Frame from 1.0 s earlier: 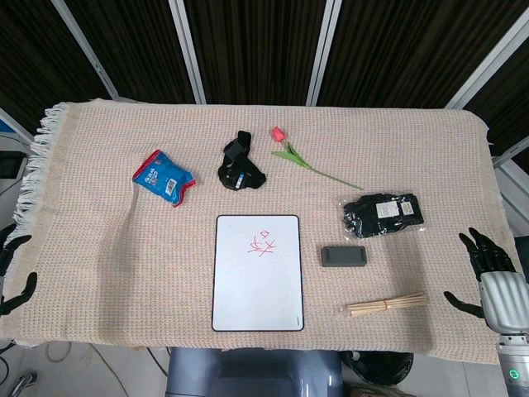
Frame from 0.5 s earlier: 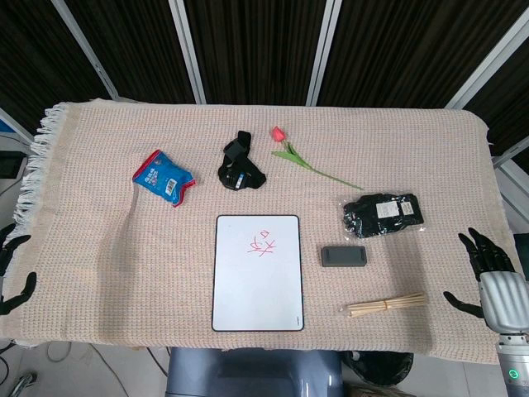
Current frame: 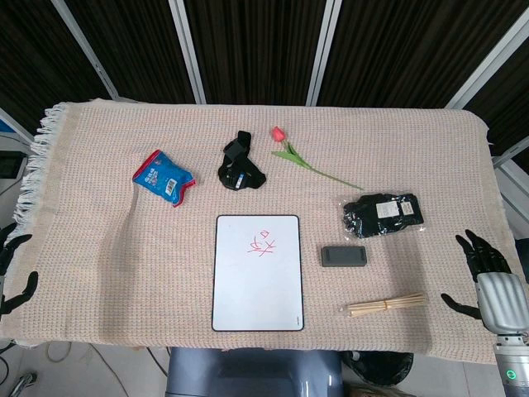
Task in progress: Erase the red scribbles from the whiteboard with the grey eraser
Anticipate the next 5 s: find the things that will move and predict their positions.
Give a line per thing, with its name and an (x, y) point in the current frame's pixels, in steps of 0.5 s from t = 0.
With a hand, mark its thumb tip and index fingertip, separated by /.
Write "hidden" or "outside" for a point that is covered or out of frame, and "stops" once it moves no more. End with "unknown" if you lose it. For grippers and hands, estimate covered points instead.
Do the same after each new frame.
grey eraser: (344, 256) (344, 256) (344, 256) (344, 256) (343, 256) (341, 256) (330, 247) (298, 236) (280, 225) (274, 228) (275, 243)
right robot hand: (442, 295)/(457, 237) (420, 295)/(423, 234) (382, 281)/(373, 226) (359, 273)/(348, 230) (347, 271)/(338, 237) (340, 267)/(332, 240) (326, 256)/(318, 232) (294, 246)/(286, 222) (274, 235)/(268, 211) (268, 238)/(261, 215) (270, 254)/(262, 231)

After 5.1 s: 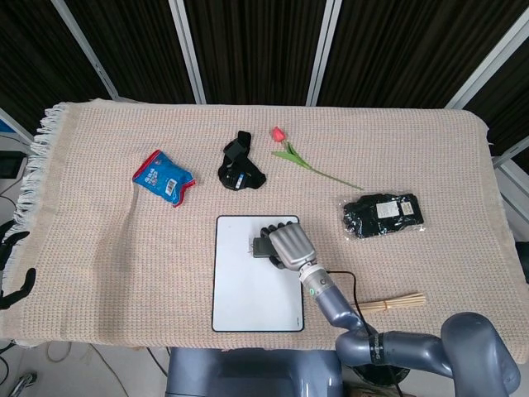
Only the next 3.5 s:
grey eraser: (275, 246) (268, 254) (262, 238) (285, 222) (311, 230) (334, 244) (337, 247) (337, 247)
right robot hand: (270, 257)/(262, 235) (264, 264)/(254, 242) (257, 249)/(249, 227) (278, 231)/(272, 208) (305, 240)/(299, 216) (330, 259)/(321, 227) (342, 264)/(331, 216) (386, 268)/(386, 210)

